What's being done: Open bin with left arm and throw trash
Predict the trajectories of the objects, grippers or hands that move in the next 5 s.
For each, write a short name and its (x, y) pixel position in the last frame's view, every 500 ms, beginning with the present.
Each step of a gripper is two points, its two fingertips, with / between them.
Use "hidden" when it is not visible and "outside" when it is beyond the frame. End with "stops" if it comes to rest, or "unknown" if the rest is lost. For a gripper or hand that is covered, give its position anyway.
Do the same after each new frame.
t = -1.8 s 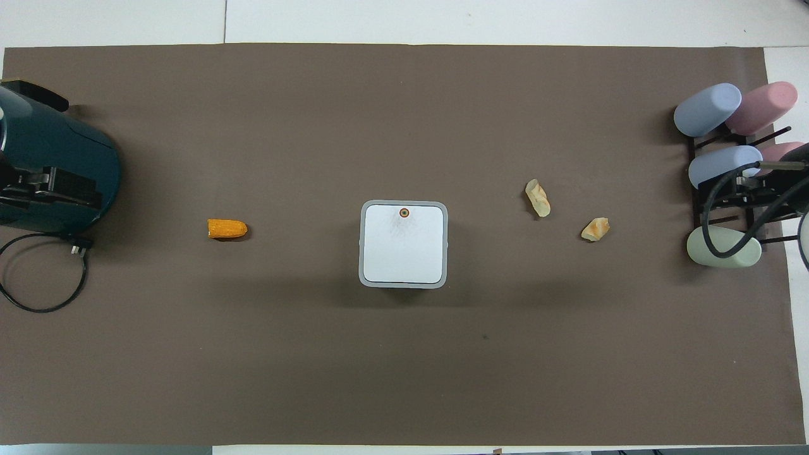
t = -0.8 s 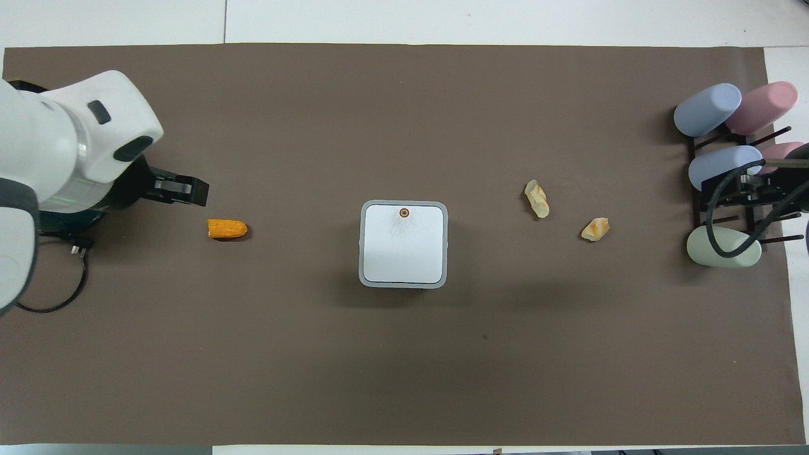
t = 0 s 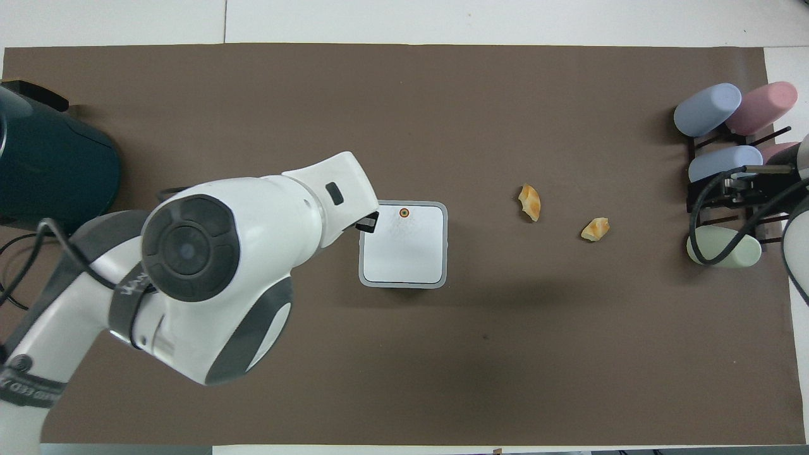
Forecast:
white bin lid: (403, 244) (403, 244) (403, 244) (403, 244) (403, 260) (402, 273) stops
short bread scrap: (595, 229) (595, 229) (595, 229) (595, 229) (595, 229) (595, 229) hidden hidden hidden (398, 240) (398, 240)
robot's left gripper: (346, 198)/(345, 198) (398, 204)/(397, 204) (405, 215)/(404, 215) (368, 239)/(367, 238) (273, 225)/(266, 224) (186, 203)/(129, 207) (106, 196)/(36, 199) (132, 177)/(67, 180) (203, 183)/(152, 184) (238, 216)/(193, 216) (241, 225)/(203, 226)
robot's right gripper: (760, 208)/(692, 205) (721, 206)/(661, 202) (658, 222)/(608, 222) (633, 233)/(587, 233) (611, 229)/(569, 231) (602, 236)/(580, 238) (599, 215)/(596, 216) (486, 209)/(484, 208) (388, 229)/(385, 226) (402, 252)/(372, 226) (487, 187)/(449, 176)

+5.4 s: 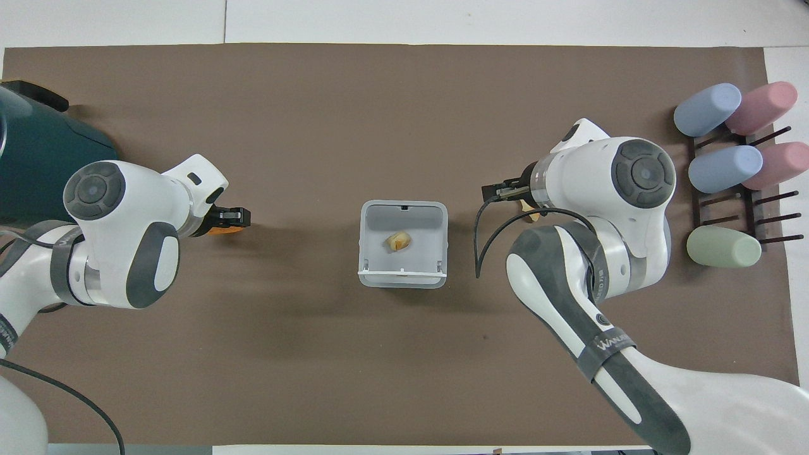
orange food piece: (225, 226) (283, 209) (377, 226) (419, 250) (425, 262) stops
short bread scrap: (398, 240) (398, 240) hidden (398, 236) (398, 236) (395, 236) (387, 232) (382, 230) (386, 231) stops
long bread scrap: (530, 202) (530, 202) (531, 201) (537, 193) (495, 192) (430, 214) (398, 249) (398, 265) stops
robot's left gripper: (240, 220)/(208, 221) (297, 195)/(261, 205) (400, 211)/(366, 224) (419, 220)/(371, 238) (348, 224)/(296, 237) (238, 205)/(183, 210) (133, 205)/(72, 205) (91, 204)/(22, 203) (89, 215)/(20, 213) stops
robot's right gripper: (531, 185)/(492, 192) (558, 192)/(520, 205) (545, 200)/(523, 206) (539, 196)/(535, 198) (512, 191)/(506, 190) (415, 216)/(409, 213) (417, 245)/(387, 222) (498, 209)/(455, 191) (658, 198)/(595, 191) (777, 213)/(707, 213) (784, 208)/(714, 209)

